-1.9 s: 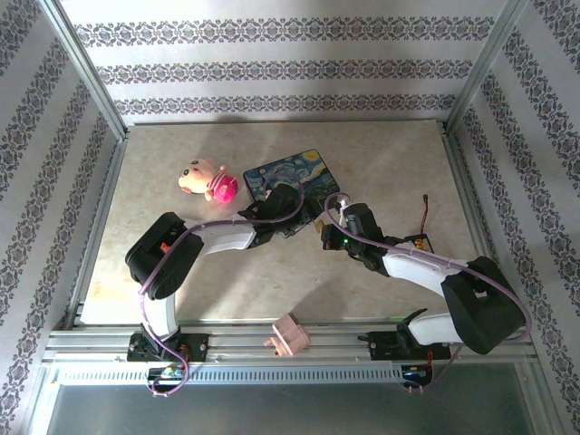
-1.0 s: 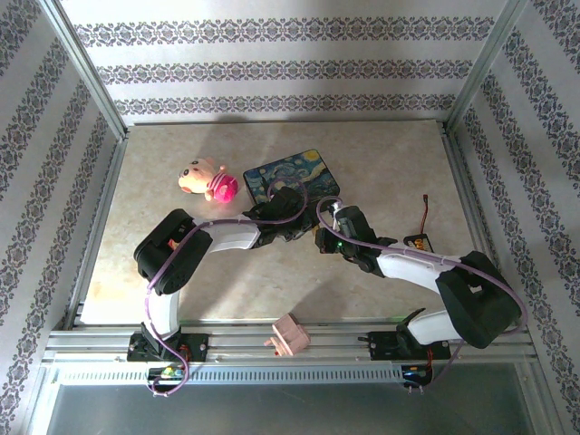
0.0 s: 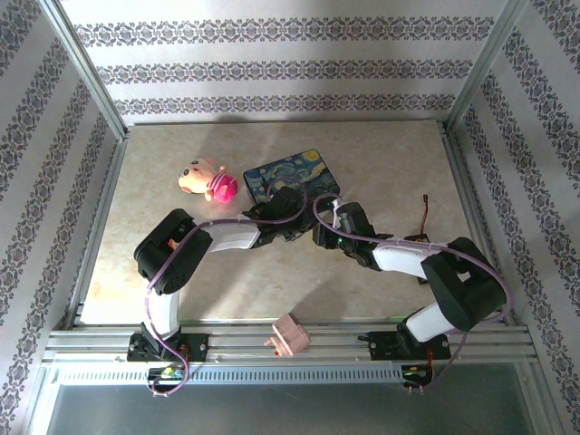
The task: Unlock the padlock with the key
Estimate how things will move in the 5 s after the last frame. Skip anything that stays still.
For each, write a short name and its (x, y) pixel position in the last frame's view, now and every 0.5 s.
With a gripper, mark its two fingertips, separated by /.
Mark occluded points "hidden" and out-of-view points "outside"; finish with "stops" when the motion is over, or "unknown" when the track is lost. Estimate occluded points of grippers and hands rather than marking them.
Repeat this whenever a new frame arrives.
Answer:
Starry Night tin box: (292, 188) (292, 188) (292, 188) (293, 187) (295, 187) (297, 188) (301, 193) (306, 199) stops
brass padlock with key: (315, 225) (316, 223) (315, 222) (314, 219) (316, 219) (319, 221) (319, 229) (319, 237) (320, 237) (320, 234) (324, 229)
robot's left gripper: (312, 224)/(316, 221) (301, 229)/(318, 218) (279, 208)/(304, 196) (235, 205)/(264, 194) (230, 203)/(261, 196) (235, 204)/(267, 199) (247, 197)/(280, 196) (248, 206)/(280, 206) stops
robot's right gripper: (315, 231)/(325, 231) (320, 226)/(330, 225) (318, 225)/(327, 224) (317, 227)/(323, 226) (319, 225)/(321, 225) (320, 227)/(321, 228) (321, 238)/(322, 238) (321, 242)/(321, 243) (320, 241)/(320, 242) (320, 238)/(320, 238) (326, 235)/(326, 235)

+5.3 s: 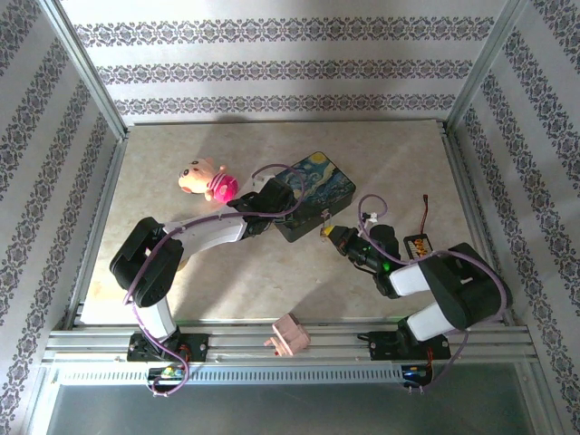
Starry Night tin box: (306, 196) (303, 193) (299, 190) (297, 188) (294, 186) (292, 185) (290, 183) (289, 181) (288, 179) (294, 184) (292, 201)
brass padlock with key: (327, 227) (324, 221) (325, 215) (325, 212) (325, 208) (324, 204) (324, 199) (323, 193) (322, 187) (325, 196) (325, 214)
robot's left gripper: (254, 207)/(285, 206) (255, 207)/(284, 206) (261, 207)/(281, 206) (261, 207)/(280, 206) (263, 207)/(275, 206) (264, 208)/(273, 207) (265, 208)/(273, 208) (266, 209)/(273, 209) (259, 232)/(265, 232) (254, 233)/(265, 233) (246, 203)/(279, 204)
robot's right gripper: (327, 230)/(328, 230) (324, 223)/(324, 223) (328, 217)/(328, 217) (327, 213)/(328, 213) (326, 209)/(326, 209) (328, 205)/(328, 205) (329, 202)/(329, 202) (323, 200)/(323, 200) (324, 191)/(324, 191) (326, 196)/(326, 196) (326, 216)/(326, 216)

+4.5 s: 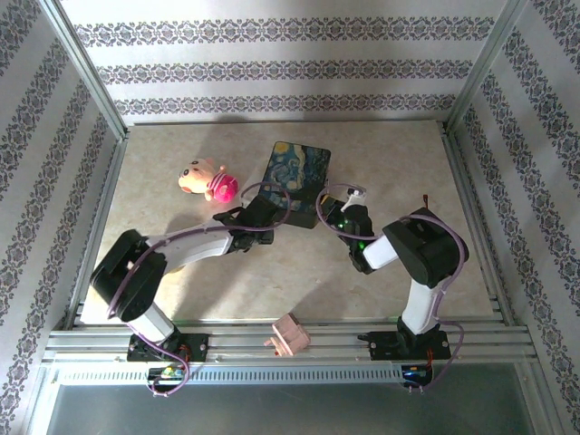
Starry Night tin box: (295, 184) (292, 202) (290, 202) (291, 197) (293, 191) (294, 189) stops
brass padlock with key: (325, 197) (325, 215) (325, 221) (324, 218) (321, 214) (321, 212) (321, 212) (321, 210) (323, 206) (321, 206) (318, 206)
robot's left gripper: (252, 231)/(266, 231) (247, 204)/(279, 206) (254, 208)/(274, 210) (257, 202)/(273, 206) (264, 190)/(275, 195) stops
robot's right gripper: (327, 197)/(327, 197) (326, 217)/(326, 217) (328, 223)/(331, 224) (324, 221)/(333, 223) (324, 230)/(340, 228) (313, 229)/(330, 224) (314, 228)/(329, 224) (323, 222)/(326, 221) (328, 218)/(328, 218) (324, 215)/(330, 214) (313, 218)/(329, 215)

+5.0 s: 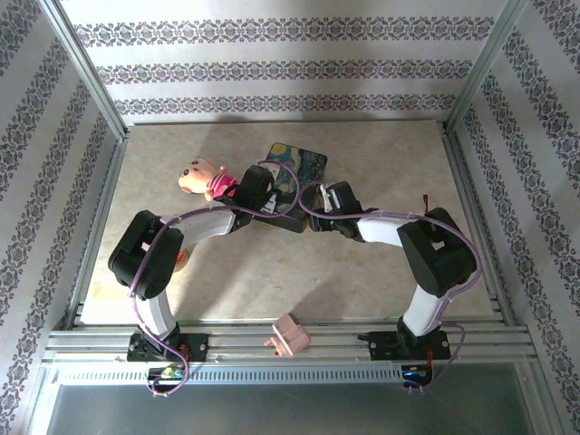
brass padlock with key: (318, 206) (316, 205) (315, 205) (319, 207) (321, 215) (321, 219) (320, 220) (319, 221) (319, 216) (318, 211) (317, 207)
robot's left gripper: (261, 188)/(274, 193) (260, 187)/(273, 192) (259, 187)/(273, 193) (251, 199)/(282, 209) (249, 206)/(279, 210) (253, 209)/(276, 210) stops
robot's right gripper: (313, 218)/(328, 215) (313, 216)/(328, 213) (319, 213)/(323, 212) (318, 218)/(322, 217) (321, 228)/(325, 227) (318, 229)/(322, 229) (316, 227)/(320, 228) (318, 225)/(321, 227) (319, 220)/(322, 222) (320, 215)/(322, 216) (319, 211)/(321, 213)

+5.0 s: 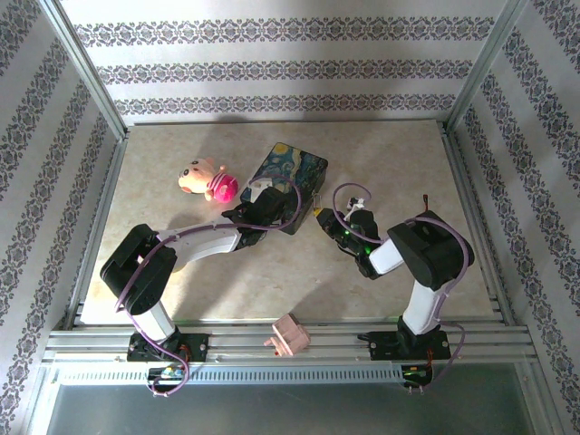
robot's right gripper: (319, 211)/(321, 213) (322, 209)/(322, 209) (312, 194)/(315, 197) (313, 198)/(320, 202) (310, 205)/(320, 209) (306, 205)/(315, 208) (306, 207)/(313, 210) (307, 205)/(308, 205) (311, 202)/(311, 202) (318, 196)/(318, 196) (337, 204)/(337, 204)

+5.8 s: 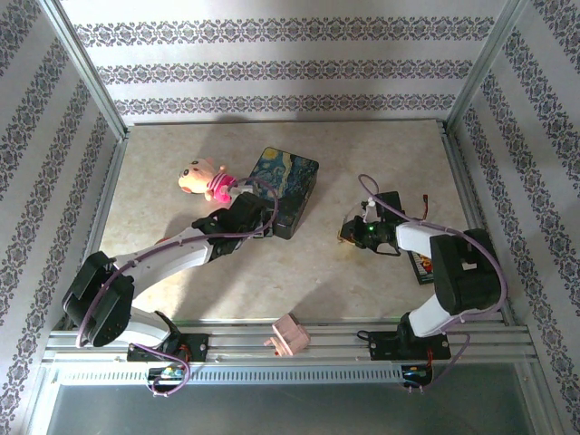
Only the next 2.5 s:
Starry Night tin box: (276, 193) (276, 193) (276, 193) (284, 188) (317, 169) (321, 168)
robot's left gripper: (236, 219)/(268, 219) (211, 222)/(243, 218) (199, 219)/(225, 211) (242, 216)/(260, 205) (275, 163)/(290, 154) (202, 168)/(227, 159)
robot's right gripper: (341, 235)/(343, 237) (354, 218)/(367, 224) (371, 209)/(397, 214) (381, 209)/(414, 215) (384, 216)/(416, 223) (384, 214)/(417, 220)

